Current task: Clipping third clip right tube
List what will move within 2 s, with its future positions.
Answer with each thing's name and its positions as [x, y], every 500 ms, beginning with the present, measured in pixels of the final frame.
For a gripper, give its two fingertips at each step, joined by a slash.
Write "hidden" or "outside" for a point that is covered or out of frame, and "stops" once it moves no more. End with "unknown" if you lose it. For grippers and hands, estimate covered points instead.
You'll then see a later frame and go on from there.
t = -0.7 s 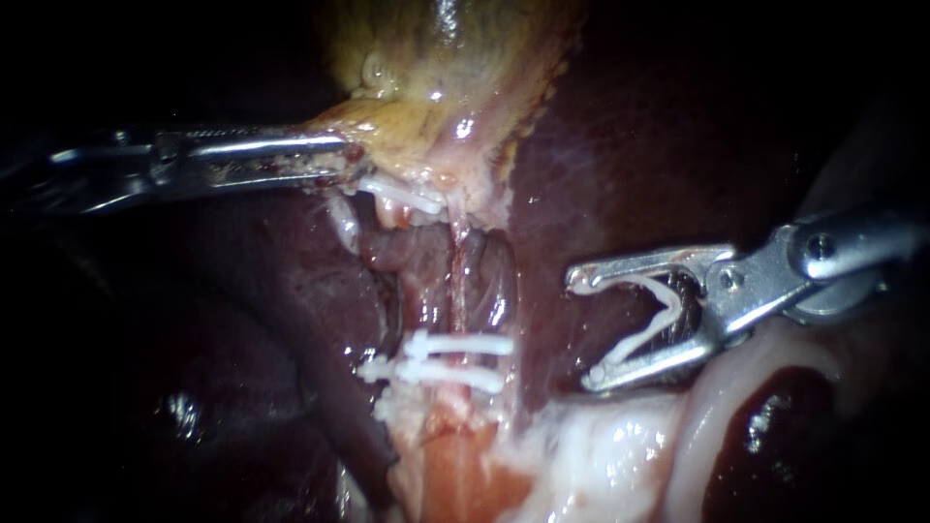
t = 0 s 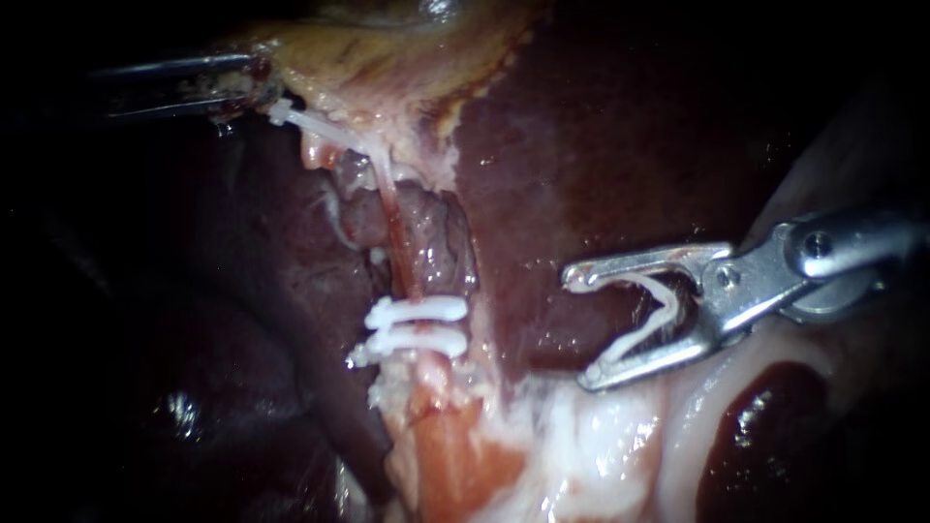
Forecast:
white surgical clip: [634, 317] [541, 240] [420, 232] [392, 254] [383, 254]
right gripper: [564, 276]/[581, 381] [479, 201]/[474, 295] [373, 195]/[352, 279] [336, 218]/[321, 302] [318, 232]/[310, 287]

